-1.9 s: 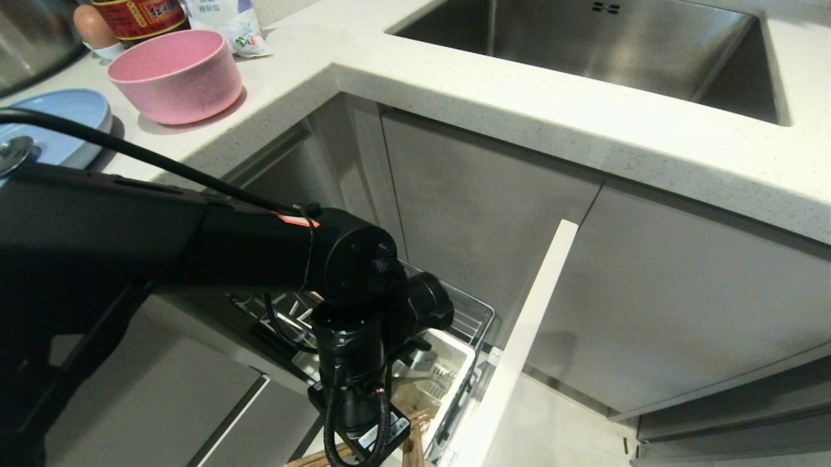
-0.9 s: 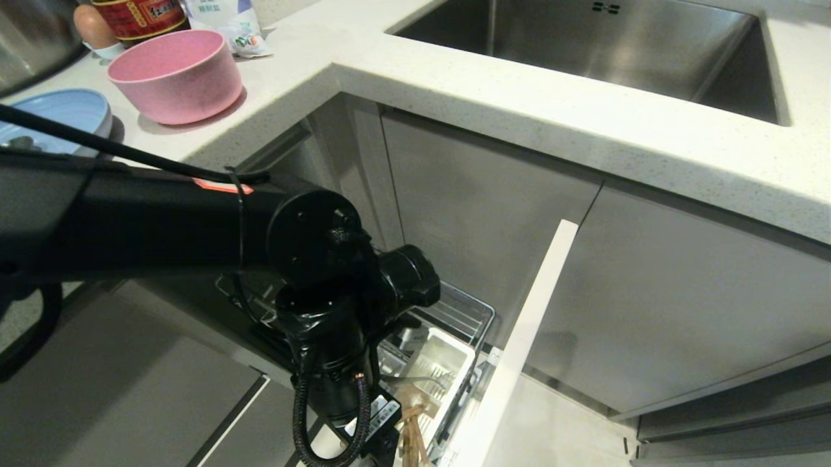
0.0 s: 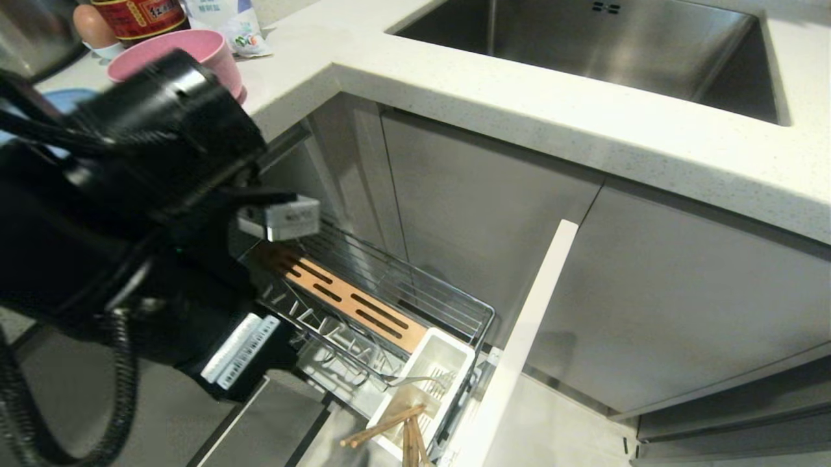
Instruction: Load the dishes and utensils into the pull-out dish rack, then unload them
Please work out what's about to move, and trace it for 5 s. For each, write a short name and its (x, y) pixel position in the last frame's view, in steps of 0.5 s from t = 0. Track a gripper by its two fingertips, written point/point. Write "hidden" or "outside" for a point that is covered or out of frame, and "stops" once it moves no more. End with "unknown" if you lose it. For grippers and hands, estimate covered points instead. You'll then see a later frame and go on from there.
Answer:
robot's left gripper: (288, 366)/(289, 367) (152, 185)/(153, 185) outside outside outside outside outside outside outside/(5, 189) outside outside

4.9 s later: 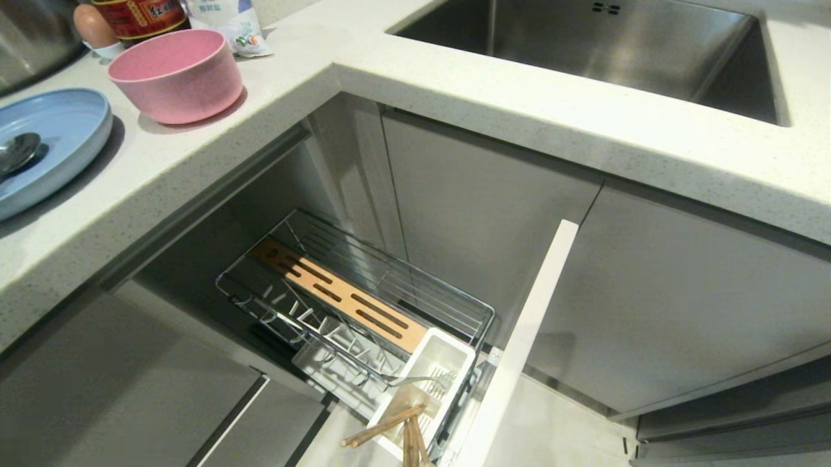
metal spoon: (16, 153) (9, 132) (42, 142) (78, 155) (128, 209) (221, 322) (302, 365) (350, 387) (375, 389) (390, 387) (398, 382)
robot's left gripper: outside outside outside (28, 101)/(28, 99) (174, 217)/(174, 216) (297, 318)/(298, 318) (347, 370)/(349, 370) (384, 391)/(386, 391) (404, 393)/(406, 393) (414, 398)/(416, 398) (422, 396)/(424, 396)

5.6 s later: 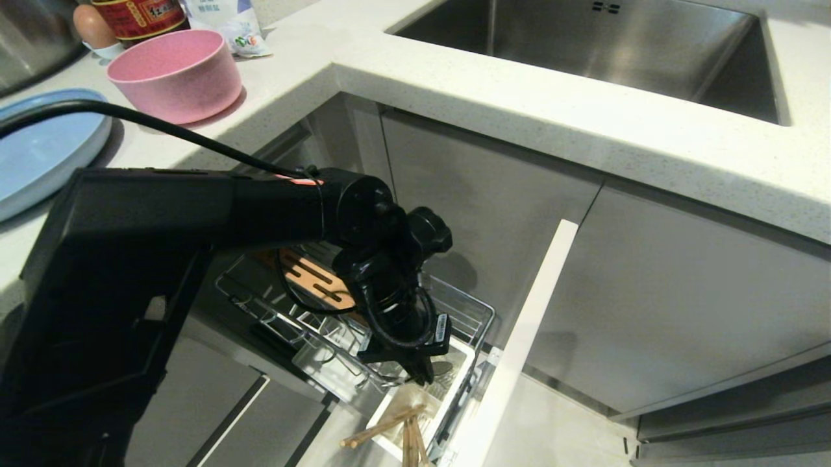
wooden chopsticks: (383, 427) (383, 427) (381, 427) (377, 423) (372, 417) stops
pull-out dish rack: (387, 332) (387, 332) (386, 332) (381, 330) (373, 325) stops
robot's left gripper: (425, 383)/(427, 383) (427, 384)/(429, 384) (424, 384)/(429, 384) (406, 381)/(449, 378) (395, 368)/(453, 362) (413, 339)/(414, 339) (357, 274)/(358, 274) (236, 166)/(238, 165) (155, 42)/(157, 41) outside (160, 25)/(243, 34)

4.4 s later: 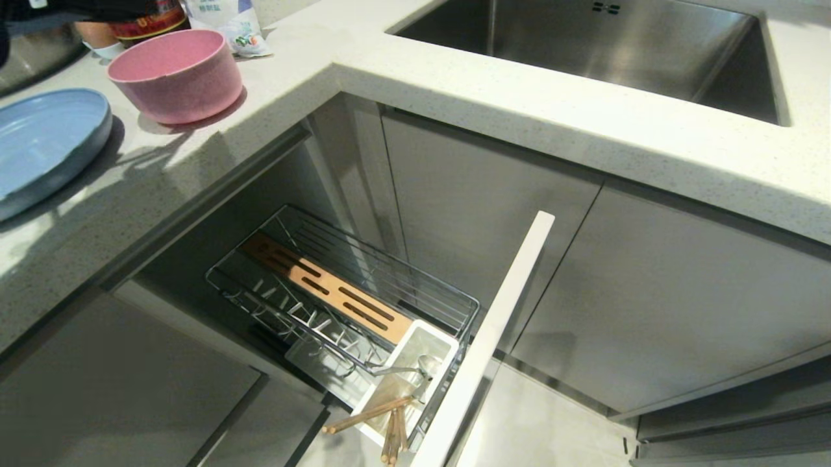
pink bowl: (175, 77) (175, 77) (175, 77) (175, 77) hidden hidden hidden hidden hidden (276, 102) (331, 186)
robot's left gripper: (125, 3)/(150, 2) (150, 13)/(229, 20) (178, 48)/(268, 60) (183, 58)/(272, 71) (222, 65)/(236, 67) (202, 36)/(204, 37) outside outside outside (267, 45)/(267, 42) (321, 140)/(322, 137)

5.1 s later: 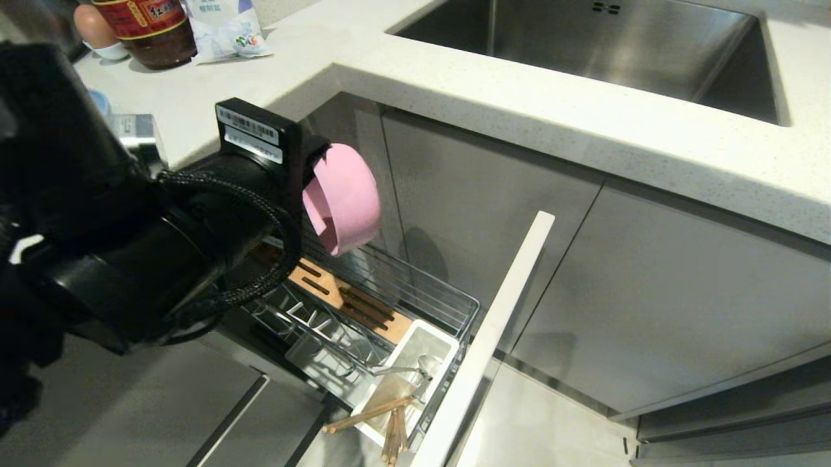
pink bowl: (339, 197) (359, 218) (380, 240) (396, 257) (393, 259) (392, 262) (391, 267) (390, 270) stops
robot's left gripper: (328, 147)/(328, 144) (375, 197)/(375, 195) (391, 223)/(391, 221) (396, 227)/(396, 226) (394, 228)/(394, 227) (395, 232)/(395, 231) (396, 237)/(396, 236) (397, 238)/(397, 237) (394, 246)/(398, 230) (386, 268)/(399, 229) (376, 266)/(394, 223)

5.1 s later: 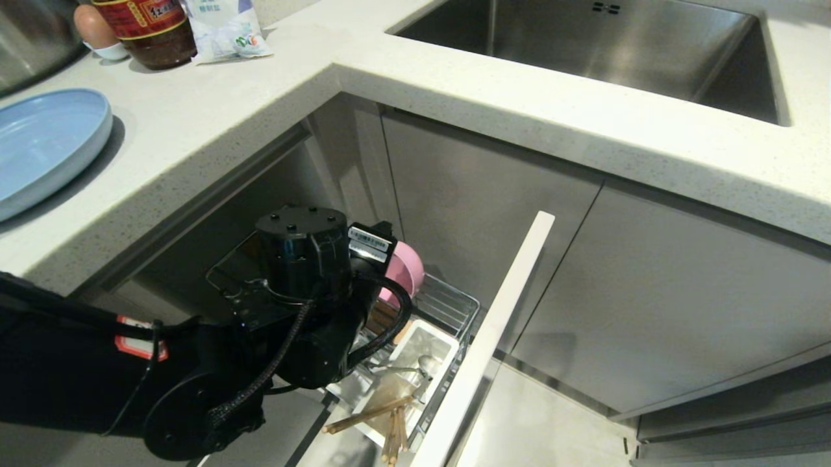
blue plate: (32, 152) (32, 152) (32, 152) (32, 152) (32, 152) (32, 152) (32, 152) (32, 152) (32, 152) (26, 145) (13, 131)
robot's left gripper: (375, 261)/(390, 227) (341, 190)/(342, 189) (206, 1)/outside (90, 7)/(92, 7) (61, 75)/(64, 75) (18, 100)/(102, 93) (27, 135)/(144, 129) (29, 139)/(156, 132) (25, 139)/(148, 132) (85, 134)/(92, 134) (56, 119)/(59, 119)

